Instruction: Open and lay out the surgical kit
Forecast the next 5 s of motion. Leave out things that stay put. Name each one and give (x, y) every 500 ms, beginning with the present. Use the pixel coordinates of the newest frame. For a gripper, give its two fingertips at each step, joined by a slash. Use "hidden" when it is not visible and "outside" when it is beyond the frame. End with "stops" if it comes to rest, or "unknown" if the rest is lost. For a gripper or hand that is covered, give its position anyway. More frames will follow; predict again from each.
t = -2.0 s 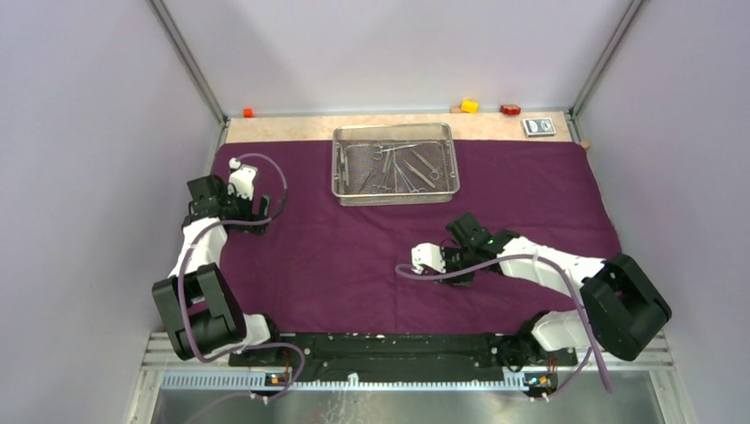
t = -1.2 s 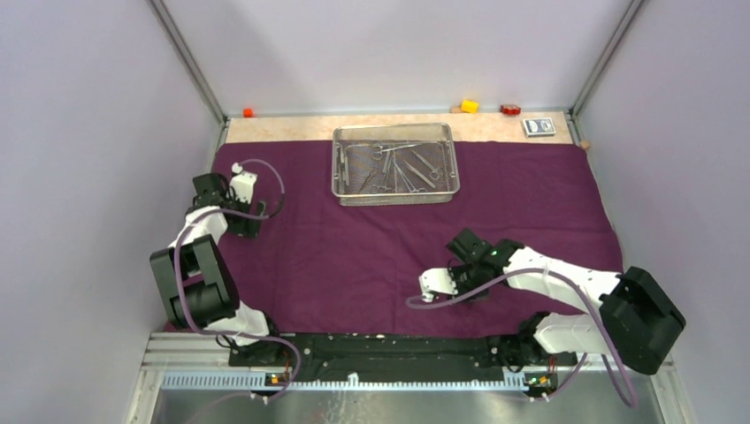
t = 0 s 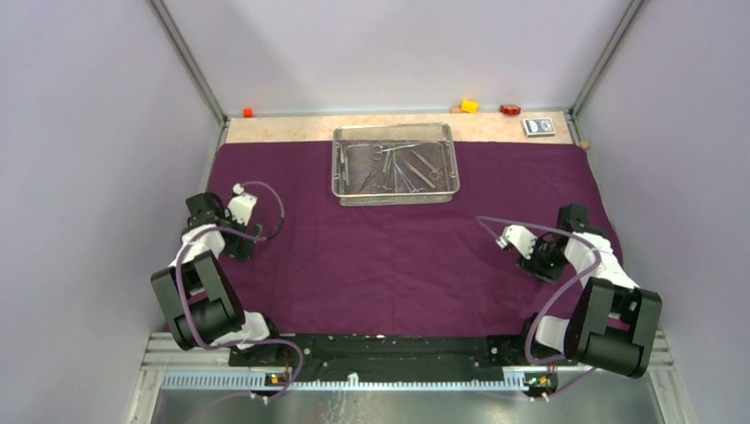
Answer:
metal mesh instrument tray: (395, 164) (395, 164) (395, 164) (395, 164) (398, 168) (421, 174) (456, 167) (470, 163) stops
long steel tweezers: (420, 173) (420, 173) (420, 173) (420, 173) (423, 176) (444, 181) (478, 177) (491, 173) stops
ring-handled steel forceps: (403, 177) (403, 177) (403, 177) (403, 177) (407, 180) (429, 186) (463, 181) (475, 177) stops
slim dark steel instrument: (368, 178) (368, 178) (368, 178) (368, 178) (372, 184) (396, 190) (429, 180) (442, 176) stops
robot's left gripper: (219, 242)/(247, 253) (219, 203)/(249, 210) (238, 188)/(265, 190) (241, 185)/(267, 187) (243, 185)/(268, 187) (245, 188)/(270, 190) (247, 189)/(272, 190) (248, 188)/(273, 190) (250, 187)/(275, 189) (229, 179)/(259, 178) (236, 175)/(266, 177)
robot's right gripper: (539, 278)/(543, 269) (528, 237)/(536, 224) (465, 159)/(478, 152) (450, 157)/(464, 154) (448, 161)/(453, 161) (472, 168)/(472, 168) (522, 166)/(522, 167) (527, 163)/(528, 163) (526, 160)/(535, 160) (514, 126)/(530, 121) (476, 163)/(487, 154)

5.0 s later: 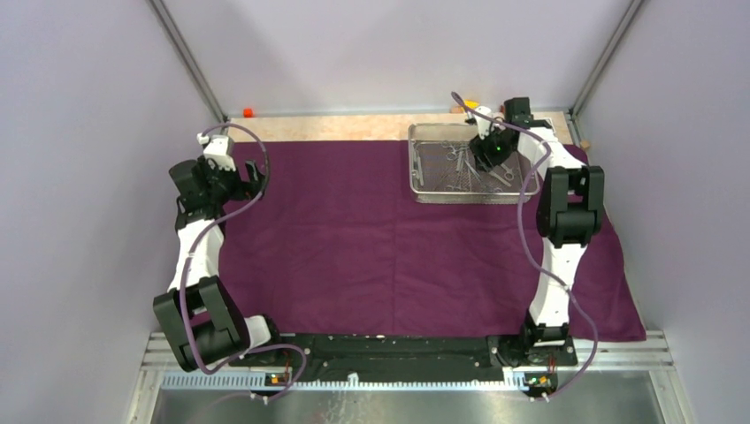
long steel tweezers: (492, 173) (494, 175) (493, 171) (470, 141) (443, 149) (425, 162) (424, 163) (424, 163) (424, 163) (416, 173) (393, 197)
robot's left gripper: (238, 175)/(267, 177) (244, 176)/(272, 179) (248, 169)/(274, 174) (293, 157)/(316, 167) (357, 148)/(378, 158) (408, 168)/(427, 173) (416, 174)/(430, 177) (418, 170)/(428, 173) (422, 168)/(426, 170) (422, 172)/(423, 172) (395, 194)/(396, 195)
robot's right gripper: (476, 168)/(486, 159) (481, 175)/(485, 170) (483, 168)/(483, 168) (471, 122)/(471, 122) (430, 154)/(430, 154) (421, 154)/(421, 154) (422, 155)/(422, 155) (422, 155)/(422, 155) (423, 156)/(423, 156) (423, 159)/(423, 160) (422, 164)/(427, 165)

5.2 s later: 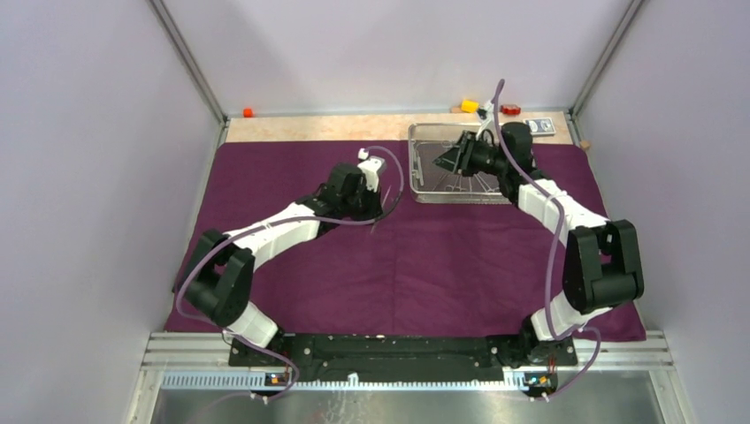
long steel tweezers: (381, 210) (343, 226) (330, 230) (373, 229) (431, 227) (473, 240) (483, 252) (481, 258) stops
robot's left gripper: (382, 214)/(383, 214) (344, 233)/(344, 233) (331, 235)/(331, 235) (345, 232)/(345, 232) (425, 226)/(425, 226) (487, 258)/(487, 258) (479, 264)/(479, 264) (478, 263)/(481, 264) (475, 263)/(487, 265) (456, 242)/(478, 251) (396, 185)/(422, 202)
robot's right gripper: (433, 161)/(437, 161) (452, 174)/(457, 174) (456, 171)/(461, 170) (462, 172)/(468, 171) (527, 171)/(534, 172) (537, 184)/(545, 185) (535, 185)/(544, 185) (533, 187)/(541, 187) (531, 188)/(540, 188) (526, 193)/(540, 193) (489, 234)/(499, 227)

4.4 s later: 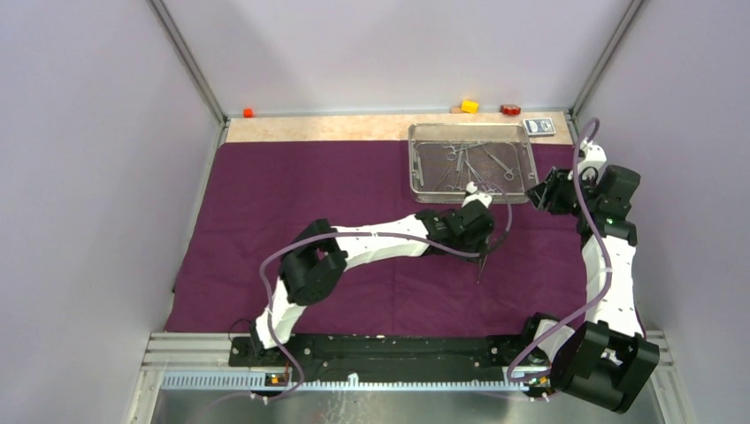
robot's left gripper: (460, 248)/(479, 256) (408, 195)/(432, 211) (382, 160)/(409, 180) (374, 156)/(402, 176) (368, 153)/(397, 172) (366, 152)/(396, 171) (366, 152)/(395, 171) (364, 151)/(394, 170) (358, 147)/(388, 165) (356, 155)/(383, 177) (353, 159)/(380, 181)
robot's right gripper: (528, 190)/(540, 191) (497, 225)/(507, 219) (479, 251)/(487, 243) (477, 256)/(485, 249) (477, 256)/(483, 250) (476, 256)/(479, 252) (480, 248)/(481, 248) (480, 247)/(481, 246) (478, 207)/(483, 203) (465, 159)/(479, 151) (457, 150)/(467, 144)

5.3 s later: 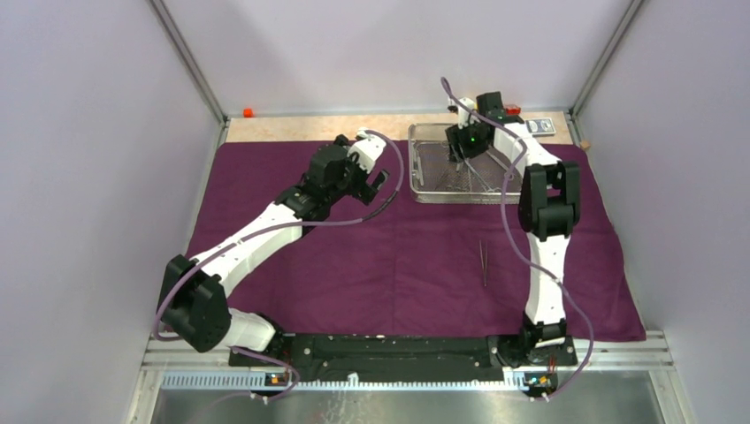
robot's right gripper: (450, 162)/(462, 156) (437, 173)/(448, 169) (442, 170)/(445, 169) (441, 166)/(441, 166) (441, 168)/(443, 167) (441, 172)/(443, 171) (440, 172)/(443, 171) (440, 171)/(440, 171) (441, 176)/(447, 174) stops

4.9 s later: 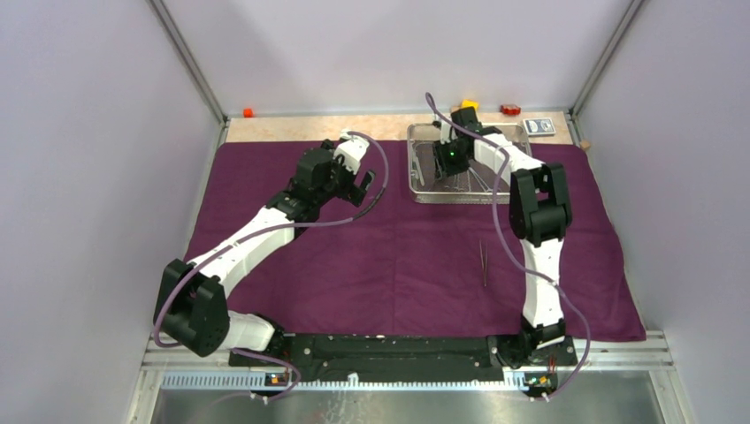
ring-handled steel forceps: (477, 177) (477, 177) (477, 177) (477, 177) (477, 177) (477, 177) (477, 176) (475, 172) (472, 166) (466, 159) (457, 153)
robot's left gripper: (340, 164)/(367, 183) (340, 164)/(367, 183) (340, 164)/(367, 183) (340, 165)/(367, 184) (343, 166)/(369, 185) (344, 167)/(370, 185) (346, 165)/(371, 184) (352, 160)/(377, 178) (373, 152)/(396, 169) (410, 144)/(429, 155) (442, 140)/(458, 147)
robot's right gripper: (436, 178)/(443, 176) (439, 175)/(439, 175) (438, 168)/(438, 168) (458, 158)/(473, 152) (463, 157)/(475, 151) (466, 169)/(473, 165) (470, 167)/(470, 167) (470, 157)/(470, 157) (469, 138)/(469, 138) (464, 130)/(464, 130) (457, 128)/(457, 128)

